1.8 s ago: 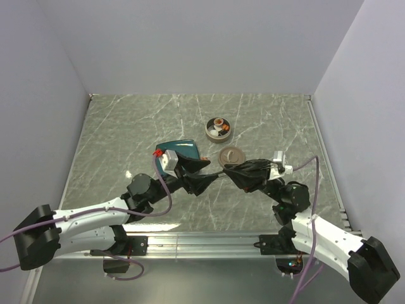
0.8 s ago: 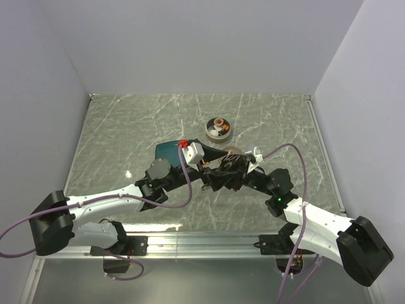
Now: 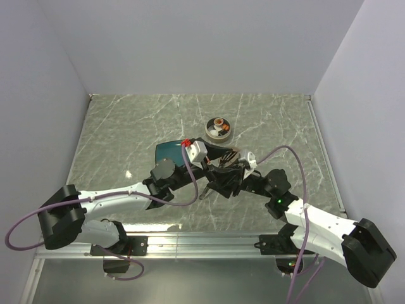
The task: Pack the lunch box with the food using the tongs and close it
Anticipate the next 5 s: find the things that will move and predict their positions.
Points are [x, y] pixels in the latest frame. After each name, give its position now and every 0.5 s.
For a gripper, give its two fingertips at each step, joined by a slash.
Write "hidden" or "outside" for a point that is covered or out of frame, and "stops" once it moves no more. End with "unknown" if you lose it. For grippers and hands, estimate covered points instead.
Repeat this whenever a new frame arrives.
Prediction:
metal tongs: [218, 175] [217, 179] [212, 176] [202, 173] [200, 177] [199, 181] [201, 182] [201, 182] [201, 176] [205, 165] [215, 163]
robot's left gripper: [232, 150]/[242, 168] [240, 161]/[242, 165] [227, 152]/[228, 154] [209, 146]/[211, 149] [204, 157]/[204, 160] [205, 161]/[206, 164] [208, 162]/[208, 165] [208, 162]/[208, 165] [204, 151]/[207, 169] [189, 139]/[200, 154] [164, 134]/[179, 143]
robot's right gripper: [207, 185]/[209, 174] [205, 186]/[211, 169] [215, 173]/[226, 154] [218, 180]/[230, 160] [212, 187]/[219, 165] [210, 192]/[214, 169] [206, 199]/[207, 176] [200, 197]/[200, 185] [201, 186]/[201, 181] [206, 175]/[207, 172] [219, 168]/[222, 166]

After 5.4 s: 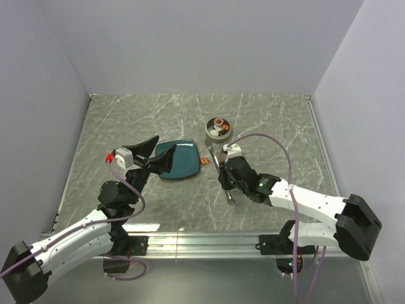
metal tongs: [220, 172] [221, 182] [219, 183] [220, 183] [221, 180] [222, 176] [223, 176] [223, 176] [222, 178] [221, 177] [220, 163]
orange food piece: [204, 161] [205, 161] [207, 160] [210, 160] [212, 159] [214, 158] [216, 158] [216, 158] [215, 157] hidden [217, 130]
robot's right gripper: [219, 179]/[223, 177] [220, 190]/[225, 188] [216, 191]/[224, 188] [218, 191]/[227, 188] [219, 184]/[228, 182] [219, 182]/[229, 180] [221, 183]/[230, 180] [221, 182]/[231, 179] [220, 185]/[229, 182] [221, 185]/[227, 183] [217, 174]/[223, 172]

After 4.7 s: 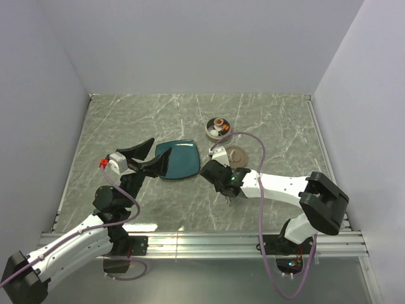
metal tongs: [221, 175] [220, 154] [222, 148] [225, 143] [225, 144] [226, 142] [233, 142] [250, 147] [258, 150] [259, 153] [259, 154]
robot's right gripper: [220, 183]/[226, 181] [215, 164]/[221, 163] [223, 149]/[229, 148] [224, 149]/[230, 148] [223, 151]/[231, 149] [223, 150]/[231, 148] [226, 144]/[235, 143] [246, 151]/[256, 151] [253, 156]/[263, 157] [254, 158]/[264, 159] [252, 159]/[265, 160]

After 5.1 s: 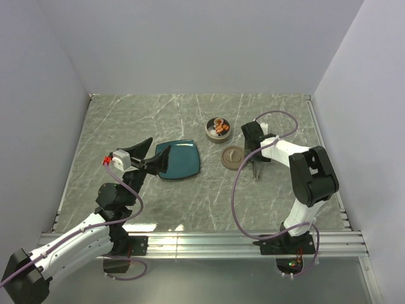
round brown lid: [234, 158] [234, 158] [234, 158] [234, 158] [234, 158] [234, 158] [234, 158] [234, 158] [231, 154] [218, 130] [218, 126]
robot's left gripper: [152, 138]/[169, 144] [152, 138]/[169, 144] [146, 141]/[165, 143] [137, 144]/[156, 143] [132, 144]/[151, 142] [131, 144]/[150, 142] [130, 144]/[149, 142] [130, 144]/[149, 142] [130, 144]/[149, 142] [132, 144]/[151, 143] [135, 145]/[154, 143]
robot's right gripper: [252, 159]/[266, 160] [254, 154]/[272, 157] [231, 149]/[248, 149] [225, 152]/[235, 152] [225, 149]/[234, 149] [226, 153]/[236, 153] [230, 154]/[239, 154] [235, 155]/[235, 155] [232, 150]/[232, 150] [219, 125]/[219, 125] [218, 122]/[218, 122]

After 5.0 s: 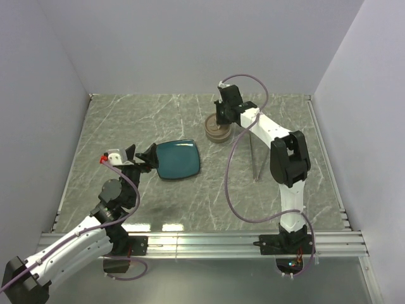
round brown lid: [218, 125] [220, 125] [222, 128] [225, 135] [222, 142] [221, 149] stops
round brown lunch box: [218, 130] [220, 129] [222, 131] [225, 138] [222, 145] [221, 152] stops
robot's left gripper: [135, 145]/[154, 143] [134, 145]/[153, 143] [134, 144]/[153, 143] [134, 144]/[153, 143] [132, 144]/[151, 143] [132, 144]/[151, 143] [132, 144]/[151, 143] [131, 145]/[151, 144] [125, 149]/[147, 142] [114, 149]/[135, 139] [115, 150]/[135, 139]
robot's right gripper: [218, 122]/[218, 122] [222, 122]/[222, 122] [224, 126]/[224, 126] [226, 133]/[226, 133] [222, 141]/[222, 141] [223, 147]/[223, 147] [218, 154]/[229, 153] [221, 147]/[237, 144] [251, 139]/[268, 141] [256, 130]/[273, 133] [256, 130]/[273, 133]

